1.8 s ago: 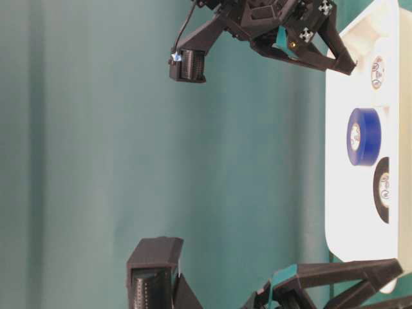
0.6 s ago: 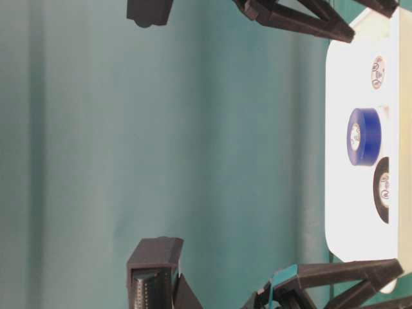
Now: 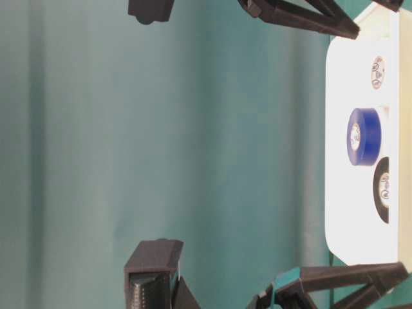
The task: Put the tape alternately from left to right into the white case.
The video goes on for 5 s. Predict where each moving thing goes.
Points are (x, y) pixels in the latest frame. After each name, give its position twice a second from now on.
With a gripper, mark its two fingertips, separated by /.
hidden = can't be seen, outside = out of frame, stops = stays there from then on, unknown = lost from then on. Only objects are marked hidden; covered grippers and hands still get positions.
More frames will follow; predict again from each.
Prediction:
robot's left gripper: (402, 273)/outside outside outside outside outside outside outside outside outside outside (406, 247)/(409, 250)

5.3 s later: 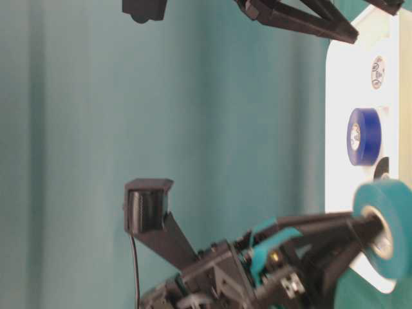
teal tape roll: (388, 229) (366, 180) (360, 163) (353, 147) (352, 132) (374, 126) stops
robot's left gripper: (363, 212)/(366, 213) (341, 170)/(343, 171) (325, 139)/(327, 139) (328, 133)/(331, 133) (324, 130)/(327, 130) (312, 133)/(346, 129) (313, 132)/(347, 128) (318, 150)/(354, 153) (333, 181)/(373, 194) (351, 212)/(394, 233) (365, 226)/(410, 248)

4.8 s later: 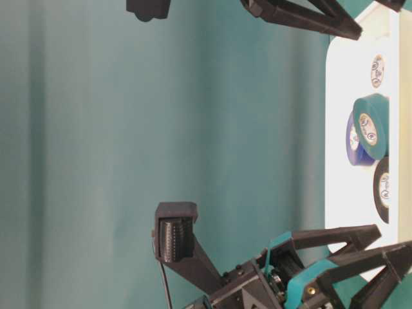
robot's left gripper: (366, 226)/(410, 248) (365, 226)/(409, 247) (366, 226)/(409, 248) (366, 226)/(410, 248) (366, 226)/(410, 248) (366, 226)/(411, 249) (367, 227)/(411, 249) (367, 226)/(411, 249) (373, 233)/outside (373, 234)/outside (376, 234)/outside
robot's right gripper: (392, 9)/(351, 39) (398, 12)/(358, 43) outside/(394, 92) outside outside outside outside outside outside outside/(405, 147) (375, 126)/(359, 128)

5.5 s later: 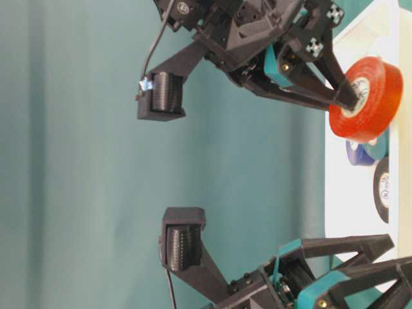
red tape roll: (366, 100) (345, 92) (329, 84) (332, 81) (344, 82) (357, 83) (362, 84) stops
robot's right gripper: (344, 111)/(331, 111) (326, 105)/(315, 103) (314, 91)/(306, 87) (310, 76)/(303, 72) (317, 80)/(298, 67) (322, 77)/(301, 63) (326, 67)/(305, 55) (326, 58)/(305, 57) (358, 32)/(329, 47) (369, 8)/(338, 27) (368, 8)/(337, 28)

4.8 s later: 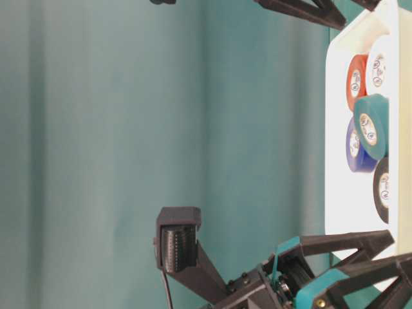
yellow tape roll: hidden hidden hidden hidden hidden hidden hidden hidden (411, 126) (409, 146) (375, 172)
robot's left gripper: (377, 231)/outside (378, 222)/outside (399, 177)/outside outside outside outside outside outside outside outside (383, 160)/(387, 161)

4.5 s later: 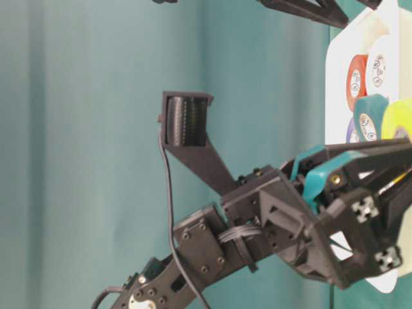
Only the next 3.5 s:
yellow tape roll: (409, 146) (374, 173) (342, 196) (323, 205) (325, 206) (341, 203) (356, 200) (369, 198)
robot's left gripper: outside (383, 160)/(386, 161) (348, 193)/(351, 193) (323, 198)/(325, 198) (325, 199)/(328, 199) (324, 210)/(346, 207) (323, 213)/(347, 213) (337, 204)/(366, 212)

